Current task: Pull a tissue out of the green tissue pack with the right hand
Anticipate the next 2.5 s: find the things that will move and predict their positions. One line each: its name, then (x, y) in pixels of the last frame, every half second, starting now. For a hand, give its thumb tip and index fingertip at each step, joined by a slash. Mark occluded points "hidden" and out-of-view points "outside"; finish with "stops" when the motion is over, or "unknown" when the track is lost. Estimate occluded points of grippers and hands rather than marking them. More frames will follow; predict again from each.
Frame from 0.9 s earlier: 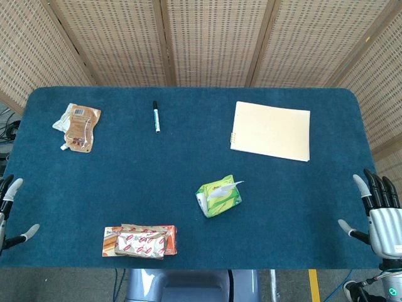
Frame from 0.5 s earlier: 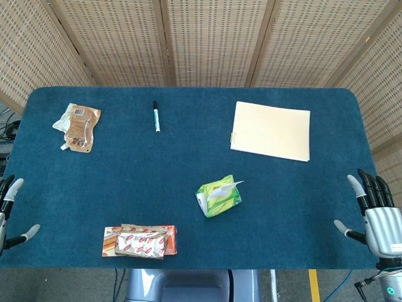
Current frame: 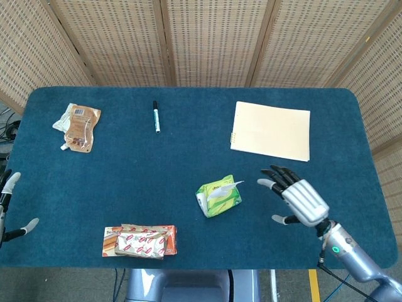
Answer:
white tissue: (224, 190) (224, 190) (219, 190) (218, 179) (229, 147) (225, 144)
left robot hand: (38, 219)/(19, 173) (34, 217)/(13, 171) stops
right robot hand: (273, 216)/(258, 181) (231, 207)/(218, 181) (221, 197)/(211, 181) (219, 176)/(214, 169) (239, 140)/(237, 132) (236, 134)/(237, 129)

